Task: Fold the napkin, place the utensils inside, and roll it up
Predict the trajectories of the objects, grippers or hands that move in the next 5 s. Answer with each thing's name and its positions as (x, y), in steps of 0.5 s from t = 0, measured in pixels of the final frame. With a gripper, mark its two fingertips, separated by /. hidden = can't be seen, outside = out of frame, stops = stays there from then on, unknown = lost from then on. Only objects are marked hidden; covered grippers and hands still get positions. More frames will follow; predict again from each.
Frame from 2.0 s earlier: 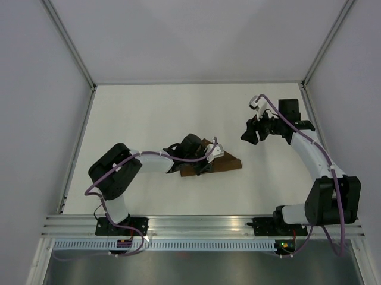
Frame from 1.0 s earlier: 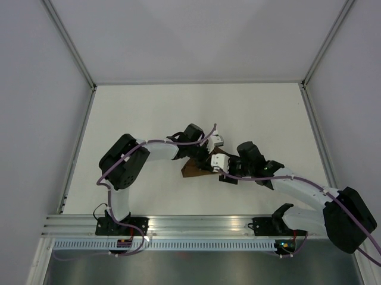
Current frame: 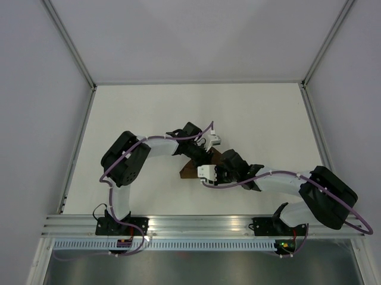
robot's left gripper: (210, 171)/(212, 174) (198, 149)/(201, 152) (172, 135)/(180, 137) (193, 152)/(200, 161) (211, 164)/(214, 175) (212, 165)/(214, 171) (213, 168)/(213, 168) (213, 168)/(213, 168) (212, 168)/(213, 168) (215, 172)/(215, 173) (215, 173)/(215, 174)
robot's right gripper: (215, 175)/(214, 171) (215, 175)/(215, 170) (213, 169)/(213, 166) (213, 168)/(213, 165) (213, 169)/(213, 167) (214, 170)/(214, 168) (215, 170)/(215, 165) (235, 132)/(240, 123) (237, 154)/(243, 140) (221, 178)/(222, 161) (218, 175)/(219, 170)

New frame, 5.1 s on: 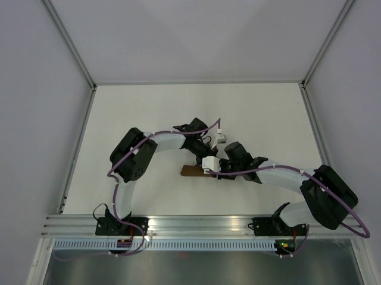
robot's left gripper: (214, 172)/(215, 174) (207, 164)/(210, 168) (183, 138)/(190, 142) (188, 139)/(197, 147) (203, 158)/(208, 169) (208, 158)/(211, 169) (214, 166)/(214, 166) (215, 167)/(215, 167) (214, 167)/(214, 167) (214, 168)/(214, 168) (213, 172)/(214, 172)
robot's right gripper: (218, 175)/(219, 170) (217, 174)/(217, 169) (216, 172)/(216, 168) (215, 168)/(215, 165) (215, 167)/(215, 165) (216, 168)/(216, 166) (219, 169)/(219, 165) (227, 146)/(231, 138) (242, 149)/(249, 137) (227, 176)/(230, 161) (221, 173)/(222, 164)

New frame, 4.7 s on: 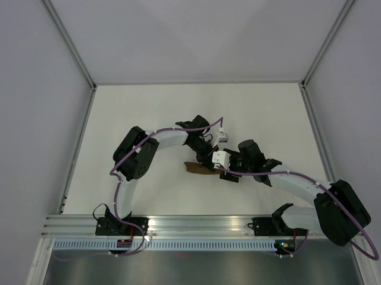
brown cloth napkin: (214, 167) (213, 169) (213, 167) (210, 164) (209, 162) (209, 161) (209, 160) (209, 160) (211, 160) (212, 157) (216, 154)
robot's left gripper: (214, 171)/(214, 171) (212, 170)/(214, 173) (203, 161)/(207, 166) (188, 135)/(194, 141) (195, 139)/(202, 147) (204, 153)/(208, 163) (208, 158)/(211, 169) (210, 159)/(211, 165) (212, 160)/(212, 162) (214, 158)/(214, 159) (220, 153)/(221, 154)
robot's right gripper: (223, 175)/(225, 160) (221, 172)/(222, 167) (220, 171)/(220, 167) (218, 168)/(218, 164) (216, 164)/(216, 162) (217, 164)/(217, 161) (217, 164)/(217, 161) (217, 163)/(217, 161) (219, 156)/(220, 149) (239, 123)/(247, 117) (240, 133)/(250, 131)

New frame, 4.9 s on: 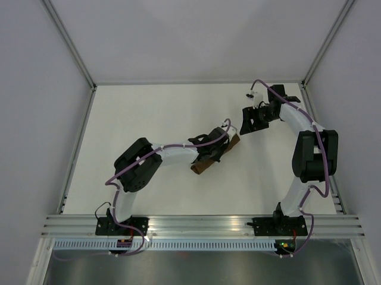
brown cloth napkin: (215, 154) (219, 153) (223, 152) (226, 151) (227, 151) (228, 151) (226, 151) (224, 151) (221, 150) stops
robot's left gripper: (219, 154)/(220, 155) (222, 152)/(226, 153) (225, 151)/(230, 152) (226, 150)/(232, 151) (226, 150)/(234, 152) (225, 150)/(234, 152) (223, 149)/(231, 151) (218, 148)/(226, 150) (216, 148)/(224, 150) (218, 142)/(227, 144) (199, 125)/(209, 126)
robot's right gripper: (241, 133)/(250, 131) (234, 140)/(243, 140) (229, 136)/(237, 136) (225, 132)/(233, 132) (221, 131)/(230, 130) (221, 131)/(230, 129) (221, 130)/(230, 129) (221, 130)/(230, 129) (221, 130)/(230, 128) (221, 127)/(230, 125) (229, 102)/(240, 101)

